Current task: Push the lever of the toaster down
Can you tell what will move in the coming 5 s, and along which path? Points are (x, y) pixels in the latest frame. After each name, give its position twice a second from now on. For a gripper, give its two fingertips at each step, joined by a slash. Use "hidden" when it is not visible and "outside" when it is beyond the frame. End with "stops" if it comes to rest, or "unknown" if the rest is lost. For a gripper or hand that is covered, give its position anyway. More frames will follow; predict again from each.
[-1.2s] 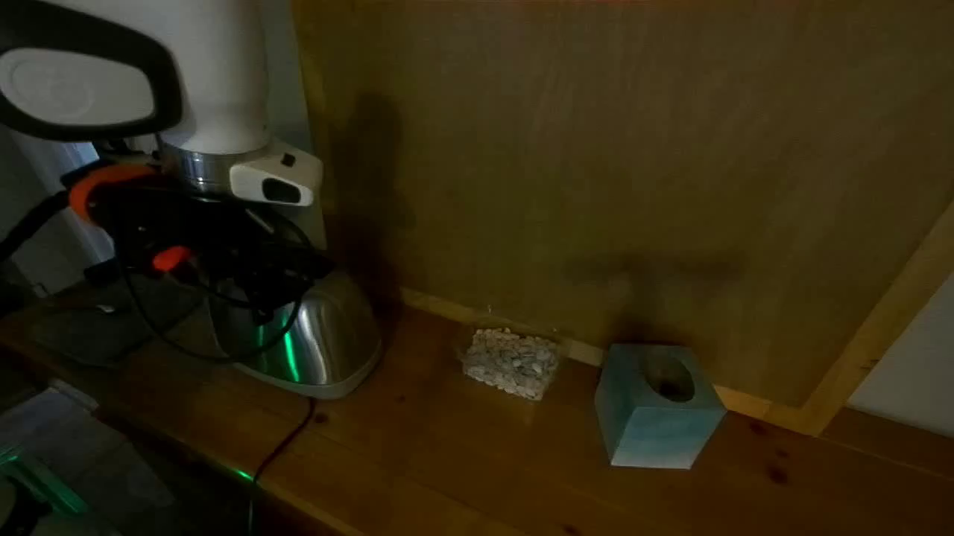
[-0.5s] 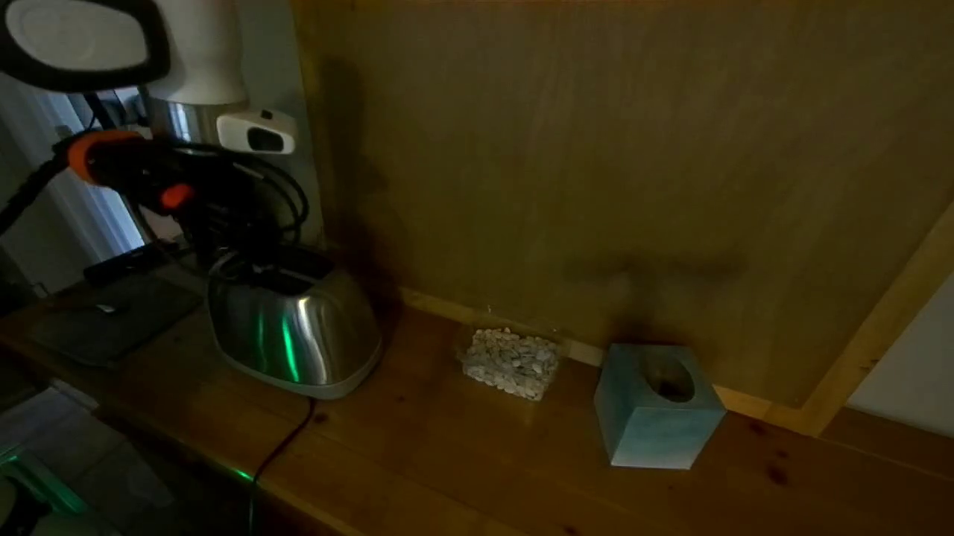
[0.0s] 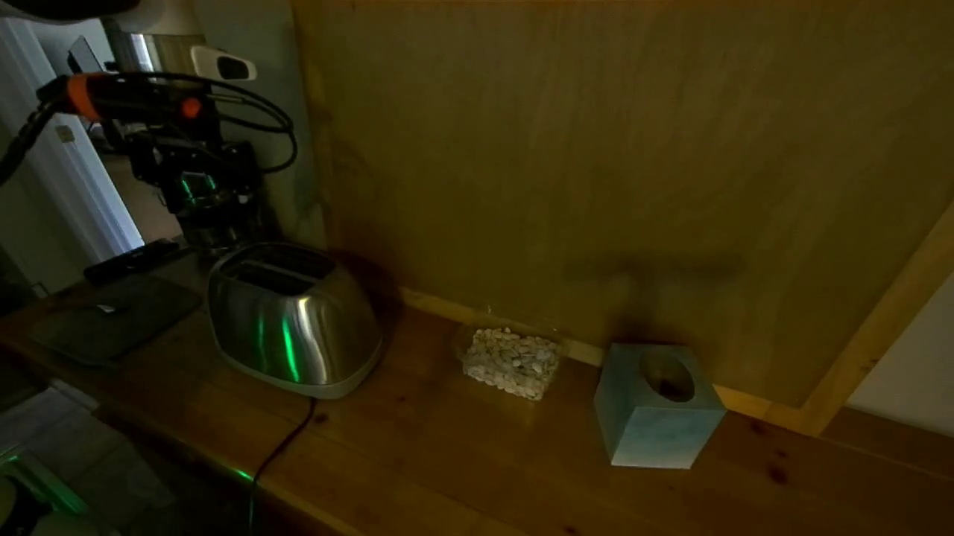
gripper: (243, 217)/(183, 212) (239, 218)/(172, 221) (223, 219)/(156, 230) (226, 213)/(162, 227) (208, 227)/(175, 239) (195, 253)/(193, 254) (208, 252)/(206, 254) (214, 257)/(212, 258) (218, 266)/(216, 267) (223, 277)/(221, 278) (224, 282)/(222, 283)

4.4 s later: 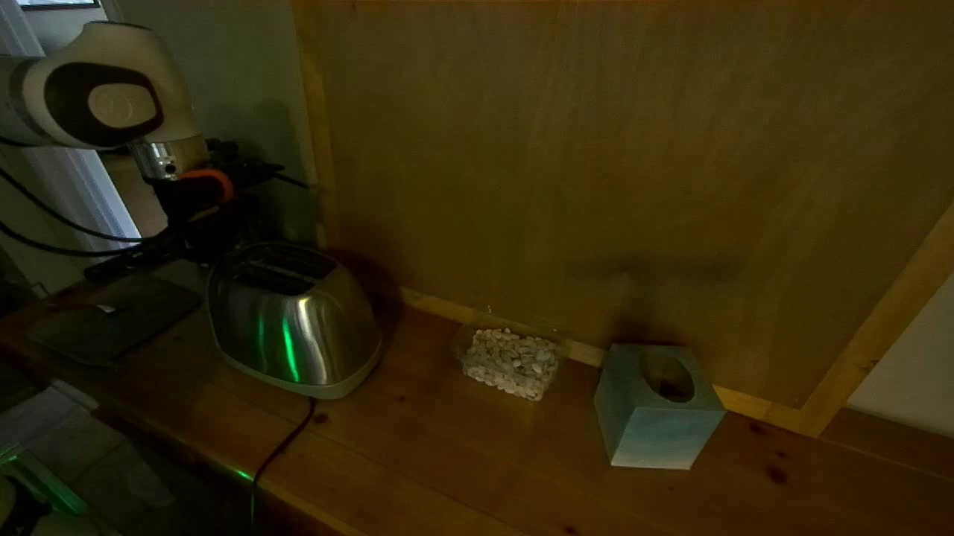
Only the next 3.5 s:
gripper: (222, 275)/(220, 276) (224, 282)/(222, 282) (225, 284)/(223, 285) (224, 285)/(223, 285) (224, 284)/(223, 285) (220, 280)/(218, 281) (216, 268)/(194, 280) (212, 236)/(168, 257)

